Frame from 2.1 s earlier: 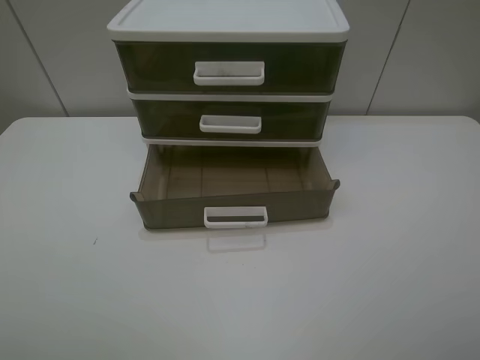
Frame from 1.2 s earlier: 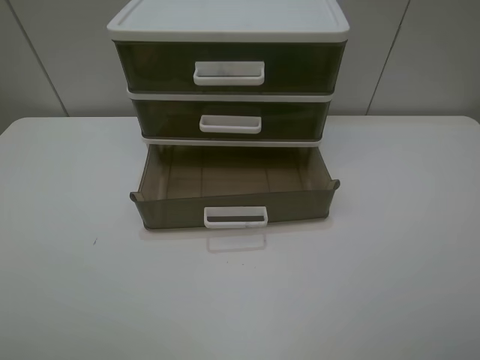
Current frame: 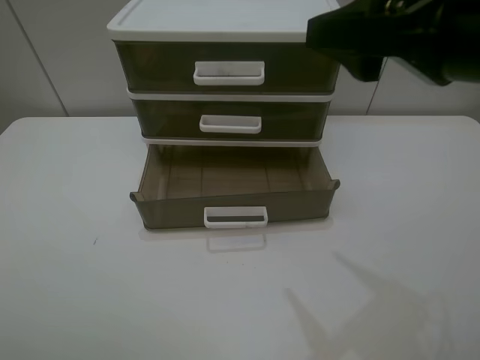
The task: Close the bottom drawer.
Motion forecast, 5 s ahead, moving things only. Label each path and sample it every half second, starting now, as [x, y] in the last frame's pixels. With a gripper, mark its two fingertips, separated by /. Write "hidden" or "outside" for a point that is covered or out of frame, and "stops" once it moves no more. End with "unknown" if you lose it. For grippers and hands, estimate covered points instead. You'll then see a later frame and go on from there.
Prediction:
translucent olive drawer with white handle: [235, 182] [235, 182] [235, 182] [235, 182] [235, 182] [235, 182] [235, 181] [235, 178] [233, 173] [233, 167] [232, 161]
black robot gripper: [317, 29]/[308, 36] [281, 123]/[275, 148] [279, 185]/[277, 238] [255, 205]/[252, 264] [238, 211]/[232, 264] [233, 207]/[223, 255] [234, 207]/[221, 251] [231, 201]/[214, 240] [226, 195]/[207, 231] [226, 186]/[203, 219] [228, 177]/[202, 207]

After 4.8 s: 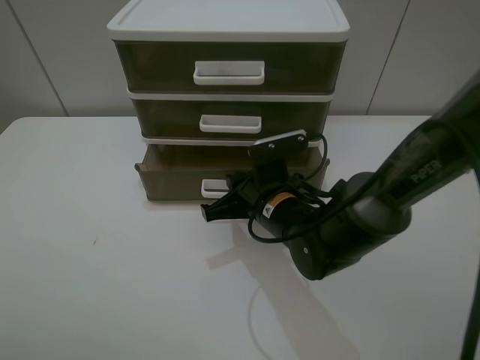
translucent olive drawer with white handle: [233, 163] [232, 157] [232, 156] [232, 154] [231, 150] stops
black robot gripper: [228, 180]/[203, 212] [229, 174]/[201, 200] [230, 171]/[201, 195] [227, 169]/[196, 190] [228, 164]/[196, 183] [236, 161]/[202, 181] [241, 180]/[222, 207] [269, 187]/[288, 207] [400, 122]/[396, 132] outside outside

